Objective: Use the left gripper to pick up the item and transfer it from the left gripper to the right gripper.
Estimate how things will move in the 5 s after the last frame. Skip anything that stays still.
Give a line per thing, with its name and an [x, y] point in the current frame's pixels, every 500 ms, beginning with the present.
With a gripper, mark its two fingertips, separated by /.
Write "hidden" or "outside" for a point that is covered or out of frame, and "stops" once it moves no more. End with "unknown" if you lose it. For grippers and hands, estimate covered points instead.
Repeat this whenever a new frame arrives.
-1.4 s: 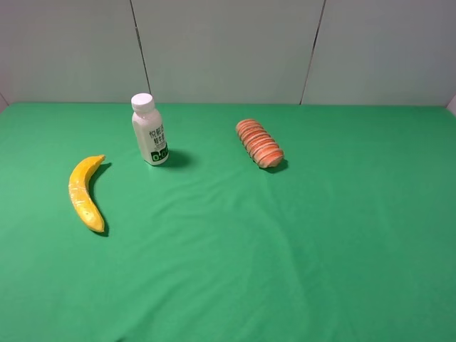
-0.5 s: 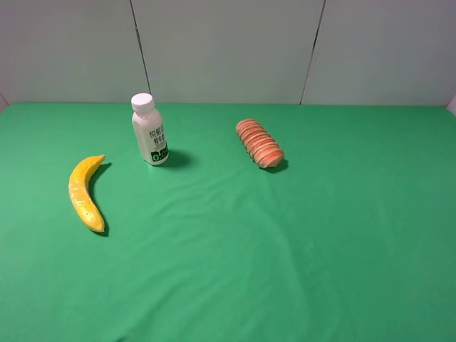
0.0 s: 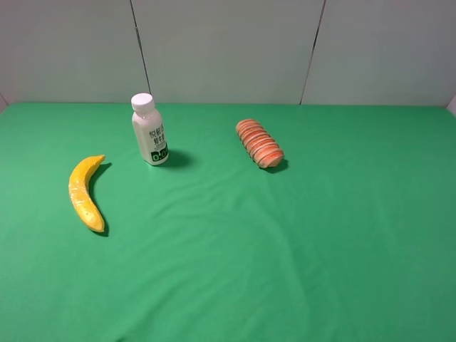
left gripper: outside outside outside [4, 215]/[54, 193] [23, 227]/[93, 206] [37, 228]/[103, 208] [51, 232]/[113, 213] [58, 235]/[115, 217] [65, 233]/[107, 220] [74, 230]/[98, 222] [76, 228]/[97, 222]

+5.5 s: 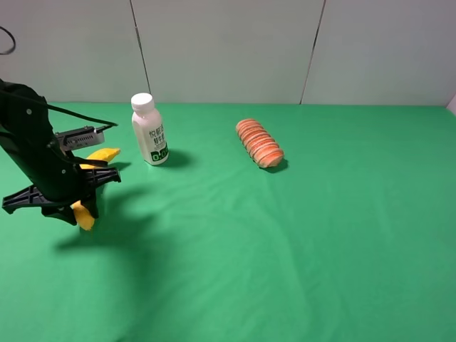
yellow banana: [85, 185] [70, 165] [43, 139] [46, 139] [52, 122] [70, 113] [103, 117] [161, 120] [227, 135] [256, 145] [266, 134]
left gripper: [76, 224]/[96, 217] [58, 207]/[82, 199] [26, 188]/[53, 180] [19, 190]/[47, 184] [15, 174]/[43, 169] [29, 163]/[58, 160] [61, 165]/[88, 164] [114, 163]/[135, 167] [173, 170]/[190, 177] [196, 181]/[210, 188] [209, 172]/[222, 179]
right gripper: outside outside outside outside outside outside [411, 122]/[455, 162] [404, 115]/[452, 155] [396, 112]/[438, 155] [362, 101]/[396, 145] [333, 102]/[362, 143]

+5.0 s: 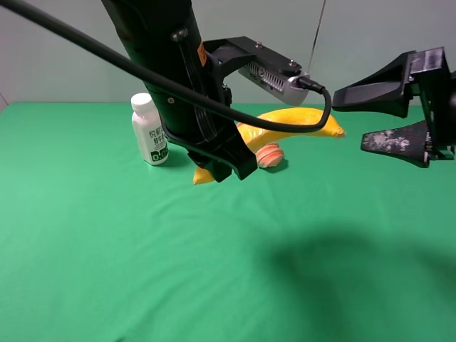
left gripper: [209, 172]/[222, 179] [211, 170]/[224, 177] [211, 172]/[224, 179] [211, 173]/[224, 179] [211, 173]/[224, 180] [211, 173]/[224, 180] [200, 161]/[240, 186] [181, 139]/[241, 182] outside outside outside
right gripper: [333, 102]/[362, 143] [314, 103]/[335, 143] [299, 105]/[315, 143] [291, 109]/[307, 141] [288, 114]/[301, 136] [291, 117]/[299, 132] [290, 116]/[297, 132] [289, 116]/[296, 132] [289, 118]/[297, 133] [290, 120]/[297, 135] [290, 123]/[298, 137]

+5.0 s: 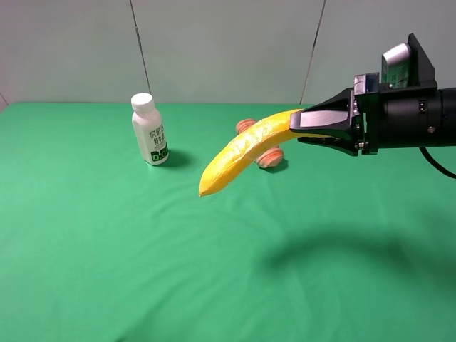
yellow banana: [267, 137] [267, 137] [267, 137] [267, 136] [269, 145] [272, 144] [286, 154] [297, 161] [305, 166] [313, 170] [311, 183]
right gripper: [290, 123]/[298, 137] [290, 123]/[298, 137] [290, 123]/[298, 137] [290, 123]/[299, 138] [291, 130]/[300, 145] [293, 131]/[303, 146] [306, 138]/[319, 151] [315, 143]/[330, 155] [320, 147]/[335, 157] [326, 150]/[341, 159] [323, 162]/[337, 172]

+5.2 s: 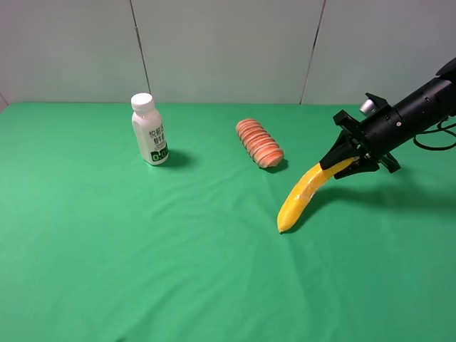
yellow banana: [309, 187] [310, 187] [304, 172] [298, 173] [294, 174] stops
right gripper: [321, 166]/[336, 176] [322, 166]/[336, 176] [314, 161]/[348, 187] [317, 157]/[353, 182] [330, 146]/[365, 171] [372, 115]/[398, 141] [414, 84]/[430, 110] [448, 60]/[455, 85] outside outside outside

